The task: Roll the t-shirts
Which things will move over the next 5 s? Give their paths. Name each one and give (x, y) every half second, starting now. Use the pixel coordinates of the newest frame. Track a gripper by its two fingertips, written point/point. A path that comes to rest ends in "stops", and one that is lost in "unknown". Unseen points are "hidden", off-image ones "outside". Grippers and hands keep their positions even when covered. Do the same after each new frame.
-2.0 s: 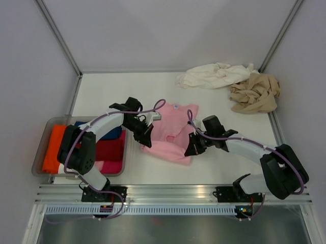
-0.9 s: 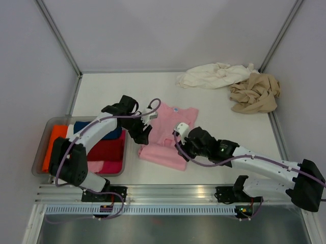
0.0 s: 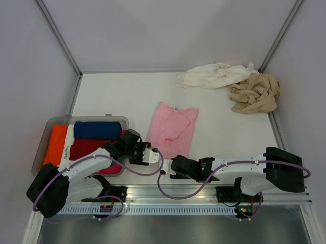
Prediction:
pink t-shirt: (170, 135) (171, 135) (171, 138) (170, 140) (171, 141) (171, 139) (172, 139) (173, 144) (174, 144) (175, 142) (176, 140)
robot's left gripper: (145, 149)/(144, 159) (146, 155)/(146, 155) (143, 160)/(143, 160) (147, 158)/(147, 158) (147, 156)/(147, 156) (148, 154)/(148, 159) (149, 157)/(150, 161) (149, 164)/(149, 164) (150, 157)/(151, 158) (152, 154)/(152, 155) (150, 150)/(154, 154)
robot's right gripper: (181, 171)/(181, 164) (179, 169)/(179, 169) (181, 162)/(181, 162) (185, 159)/(189, 155) (179, 167)/(187, 159) (183, 161)/(183, 161) (184, 161)/(184, 161) (187, 170)/(187, 170) (193, 161)/(196, 161) (176, 155)/(176, 155) (172, 152)/(172, 152)

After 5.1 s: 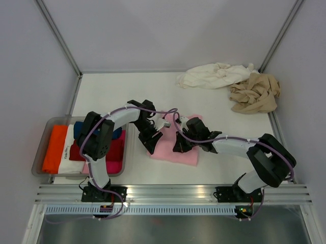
pink t-shirt: (177, 140) (178, 136) (179, 134) (180, 133) (175, 133) (171, 135) (167, 138) (163, 143) (166, 144) (168, 142) (168, 141)
robot's left gripper: (150, 149)/(153, 153) (154, 135)/(154, 147) (157, 142)/(154, 158) (156, 148)/(156, 148) (153, 149)/(153, 149) (152, 150)/(152, 150) (148, 152)/(148, 152) (142, 153)/(142, 153) (145, 145)/(145, 150) (148, 141)/(149, 150) (150, 144)/(150, 144)
robot's right gripper: (173, 150)/(173, 150) (174, 147)/(174, 147) (173, 146)/(173, 146) (177, 145)/(179, 144) (188, 155)/(191, 146) (189, 164)/(191, 152) (186, 157)/(186, 157) (181, 156)/(181, 156) (185, 158)/(185, 158) (186, 155)/(186, 155) (197, 145)/(199, 145)

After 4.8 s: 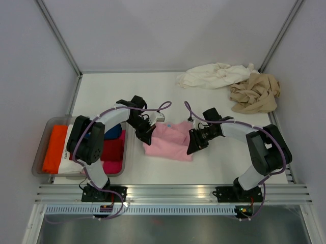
pink t-shirt: (169, 141) (168, 141) (167, 141) (165, 141) (165, 139) (165, 138) (165, 136) (163, 136) (163, 140) (160, 152) (164, 155)
robot's left gripper: (151, 144)/(151, 144) (150, 144)/(150, 144) (149, 144)/(149, 144) (146, 131)/(150, 140) (148, 145)/(146, 161) (148, 145)/(147, 151) (148, 143)/(148, 143) (148, 144)/(148, 144) (147, 147)/(147, 147) (142, 155)/(142, 156) (145, 147)/(145, 156)
robot's right gripper: (187, 153)/(189, 152) (194, 141)/(198, 140) (184, 148)/(191, 146) (181, 147)/(181, 147) (181, 146)/(181, 146) (181, 146)/(181, 146) (182, 138)/(187, 135) (179, 154)/(183, 143) (180, 152)/(180, 152) (178, 158)/(178, 158) (184, 160)/(184, 160)

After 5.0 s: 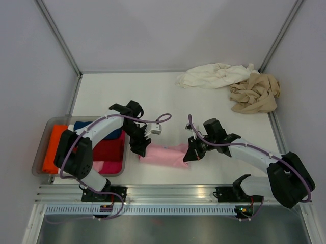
pink t-shirt: (165, 156) (164, 160) (164, 158) (165, 157) (164, 156) (162, 155) (161, 154) (160, 153) (160, 153) (159, 152) (155, 147)
robot's left gripper: (145, 147)/(145, 156) (144, 160)/(144, 160) (147, 149)/(147, 150) (146, 148)/(147, 150) (144, 143)/(148, 149) (157, 131)/(157, 147) (165, 140)/(166, 156) (160, 143)/(165, 158) (159, 145)/(163, 160) (159, 147)/(163, 158) (160, 148)/(160, 149)
robot's right gripper: (184, 160)/(184, 160) (184, 165)/(184, 165) (187, 159)/(190, 158) (188, 150)/(193, 149) (186, 154)/(186, 154) (183, 146)/(183, 146) (182, 142)/(182, 142) (182, 140)/(183, 140) (181, 136)/(183, 137) (183, 135)/(186, 135) (188, 129)/(191, 130)

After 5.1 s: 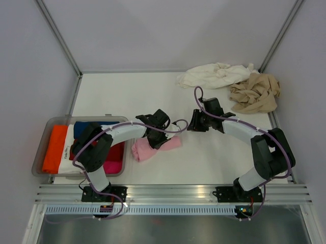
pink t-shirt: (154, 146) (149, 132) (138, 103) (83, 123) (62, 139) (62, 145) stops
robot's left gripper: (158, 146)/(158, 148) (151, 132)/(152, 133) (143, 102)/(145, 103) (76, 111)/(79, 112) (65, 143)/(67, 143) (64, 145)/(69, 145) (57, 153)/(73, 151) (54, 163)/(73, 158) (60, 173)/(76, 167) (47, 157)/(63, 149) (47, 158)/(50, 157)
robot's right gripper: (188, 129)/(192, 129) (189, 129)/(193, 130) (189, 129)/(193, 129) (185, 121)/(188, 121) (185, 122)/(189, 122) (185, 122)/(189, 123) (185, 123)/(189, 123) (185, 123)/(188, 123) (185, 125)/(189, 125) stops

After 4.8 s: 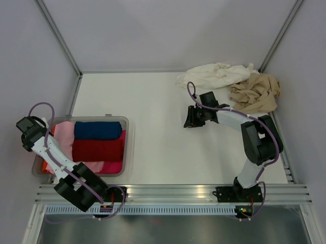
pink t-shirt: (61, 146) (62, 146) (62, 147) (62, 146) (62, 146) (62, 146) (62, 146) (62, 146) (66, 145) (70, 144) (70, 144)
clear plastic bin with rolled shirts: (81, 146) (81, 146) (81, 146) (81, 146) (81, 146) (81, 146) (81, 146) (81, 147) (86, 147) (92, 146) (92, 146)
robot's left gripper: (49, 156)/(52, 155) (48, 157)/(48, 157) (50, 172)/(50, 172) (40, 149)/(41, 149) (58, 136)/(60, 136) (60, 132)/(62, 131) (67, 119)/(71, 119) (120, 130)/(124, 132) (127, 137)/(131, 140) (129, 136)/(134, 140) (127, 132)/(132, 136)
robot's right gripper: (185, 126)/(188, 126) (185, 126)/(188, 126) (184, 126)/(188, 126) (184, 126)/(188, 126) (185, 126)/(188, 126) (185, 126)/(189, 126) (185, 124)/(189, 124) (188, 118)/(191, 118) stops

